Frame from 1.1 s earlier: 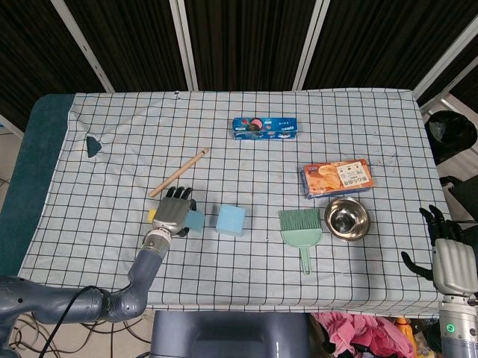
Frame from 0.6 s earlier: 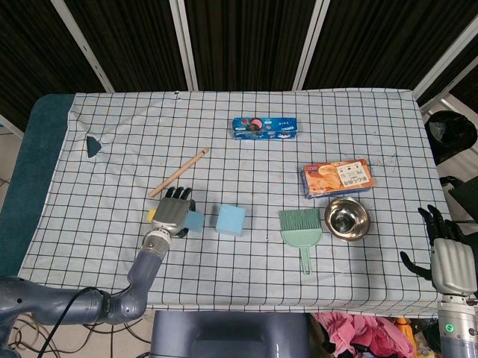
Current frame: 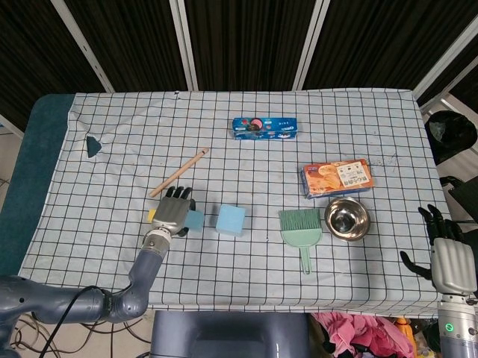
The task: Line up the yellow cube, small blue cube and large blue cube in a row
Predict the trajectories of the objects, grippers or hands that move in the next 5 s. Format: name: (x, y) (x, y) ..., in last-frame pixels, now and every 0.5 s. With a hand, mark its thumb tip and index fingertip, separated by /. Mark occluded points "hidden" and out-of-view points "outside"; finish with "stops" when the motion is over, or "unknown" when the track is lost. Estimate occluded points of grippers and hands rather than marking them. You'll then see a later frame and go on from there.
yellow cube: (155, 216) (155, 216) (155, 216) (155, 216) (155, 216) (155, 216) (155, 216) (155, 216) (155, 216) (157, 216) (171, 212)
small blue cube: (194, 221) (199, 213) (207, 214) (210, 214) stops
left robot hand: (187, 230)/(193, 210) (192, 222)/(198, 202) (201, 222)/(208, 203) (204, 223)/(211, 204) (205, 226)/(213, 201) (202, 228)/(210, 193) (178, 228)/(186, 193) (152, 229)/(158, 203) (152, 225)/(156, 207) (154, 223)/(159, 207) (168, 219)/(172, 205)

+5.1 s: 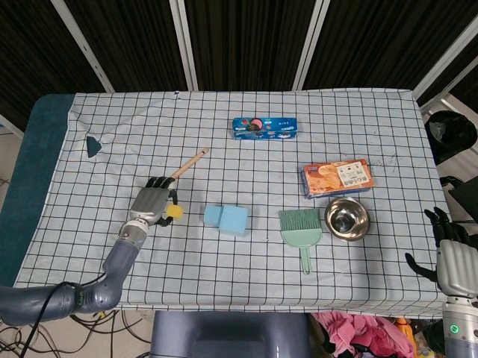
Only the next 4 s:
yellow cube: (175, 211) (193, 210) (197, 210) (199, 212) stops
left robot hand: (171, 219)/(176, 204) (190, 217)/(195, 203) (194, 218)/(199, 203) (197, 219)/(202, 205) (199, 220)/(204, 206) (199, 223)/(207, 193) (152, 229)/(156, 190) (93, 237)/(92, 192) (53, 260)/(40, 211)
right robot hand: (407, 254)/(426, 210) (410, 254)/(429, 210) (409, 254)/(429, 210) (410, 254)/(429, 211) (410, 254)/(429, 211) (410, 254)/(429, 211) (409, 255)/(428, 212) (408, 256)/(426, 213) (397, 257)/(411, 213)

